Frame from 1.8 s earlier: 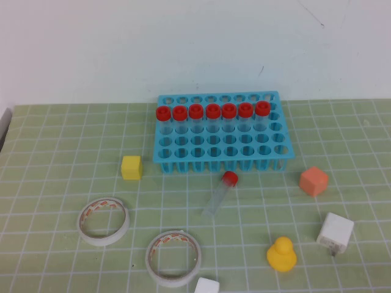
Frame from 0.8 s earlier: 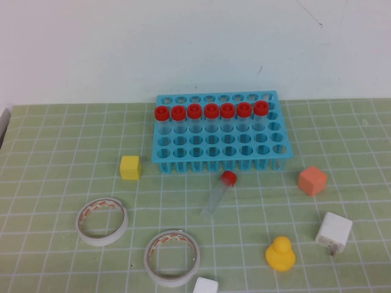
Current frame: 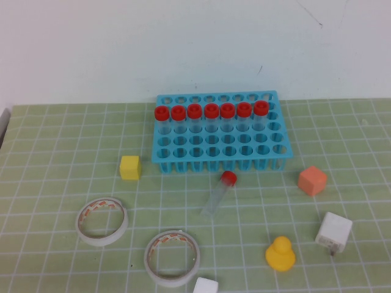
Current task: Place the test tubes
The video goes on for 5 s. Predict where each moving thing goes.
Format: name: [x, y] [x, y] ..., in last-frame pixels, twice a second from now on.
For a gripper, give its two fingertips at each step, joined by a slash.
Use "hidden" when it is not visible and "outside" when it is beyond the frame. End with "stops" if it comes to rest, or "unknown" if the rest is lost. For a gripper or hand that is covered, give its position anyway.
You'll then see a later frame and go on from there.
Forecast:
clear test tube with red cap: [219, 193] [219, 193] [219, 193] [219, 193] [219, 193] [219, 193] [219, 193] [203, 189] [192, 186] stops
left gripper: outside outside outside outside outside [6, 269]/[10, 283] [2, 250]/[13, 285] [1, 242]/[14, 285] stops
right gripper: outside outside outside outside outside [253, 206]/[263, 209] [219, 202]/[237, 201] [205, 203]/[228, 203] [191, 195]/[214, 195] [184, 197]/[207, 195] [204, 215]/[226, 213]

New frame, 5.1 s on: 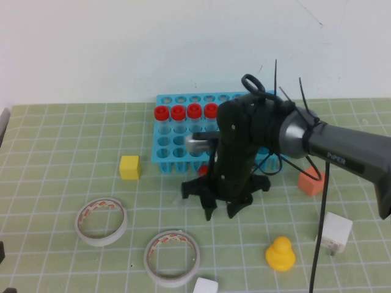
clear test tube with red cap: [192, 186] [192, 186] [192, 186] [192, 186] [198, 189] [210, 194] [213, 196] hidden hidden hidden [182, 123]
left gripper: [2, 242]/[15, 289] [7, 244]/[18, 290] [9, 242]/[19, 288] [9, 242]/[19, 287] [12, 243]/[21, 266] [15, 244]/[23, 245] [15, 244]/[23, 245] [13, 242]/[21, 243] outside outside outside
right gripper: [208, 219]/[231, 217] [195, 209]/[219, 214] [183, 201]/[210, 205] [178, 196]/[205, 201] [185, 202]/[211, 204] [203, 214]/[225, 211] [212, 218]/[229, 212] [165, 207]/[179, 206] [136, 148]/[151, 146] [117, 154]/[137, 146] [165, 147]/[186, 132]

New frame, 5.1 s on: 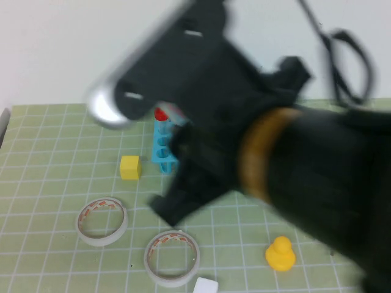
clear test tube with red cap: [182, 123] [199, 145] [131, 206] [101, 242] [61, 248] [48, 252] [36, 257] [26, 261] [19, 258] [20, 223] [61, 160]
left gripper: outside outside [2, 230]/[16, 241] [11, 224]/[47, 246] [9, 221]/[51, 249] [9, 222]/[45, 244] [9, 223]/[38, 240] [9, 223]/[33, 236] [5, 221]/[26, 231] [5, 182]/[27, 191] [43, 117]/[70, 131]
right gripper: [178, 143]/[199, 128] [196, 179]/[225, 154] [129, 236]/[155, 211] [100, 272]/[125, 244] [64, 279]/[87, 248] [55, 283]/[75, 251] [45, 286]/[62, 255] [38, 289]/[53, 257] [29, 286]/[54, 241] [70, 233]/[106, 151] [194, 178]/[218, 93]

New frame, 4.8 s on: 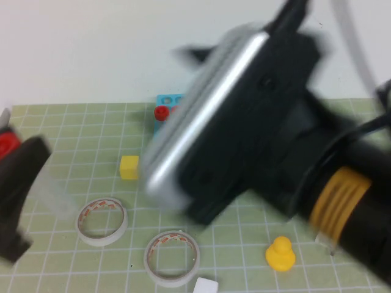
clear test tube with red cap: [35, 176] [98, 137] [149, 107] [152, 110] [151, 111] [148, 110] hidden [180, 112] [165, 109] stops
left gripper: [12, 130]/[43, 143] [90, 97]/[112, 113] [152, 72]/[167, 89] [155, 78]/[169, 90] [155, 80]/[168, 89] [156, 73]/[170, 79] [168, 71]/[185, 75] [178, 87]/[199, 93] [153, 77]/[175, 79] [152, 79]/[173, 80] [151, 80]/[171, 82]
right gripper: [153, 159]/[182, 53] [257, 207]/[272, 154] [342, 248]/[346, 239] [353, 263]/[356, 254] [359, 271]/[363, 263] stops

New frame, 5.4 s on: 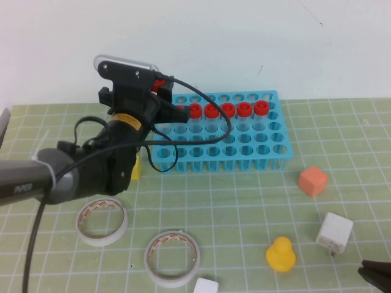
clear test tube with red cap: [162, 107] [164, 119] [164, 121] [164, 122] [165, 124] [164, 131] [163, 135] stops
left gripper: [150, 82]/[170, 83] [153, 96]/[173, 97] [154, 98]/[173, 98] [154, 98]/[173, 99] [154, 100]/[174, 101] [152, 110]/[177, 112] [122, 71]/[156, 73] [83, 25]/[119, 28] [69, 104]/[96, 108] [56, 183]/[72, 188] [32, 242]/[40, 247]

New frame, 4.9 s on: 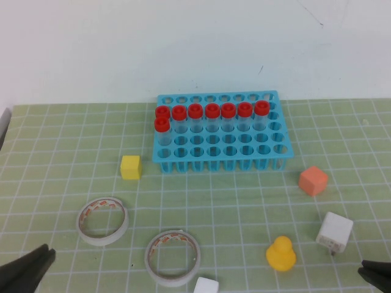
left gripper: [45, 246]/[53, 251] [5, 234]/[14, 239] outside outside outside outside outside outside outside outside outside

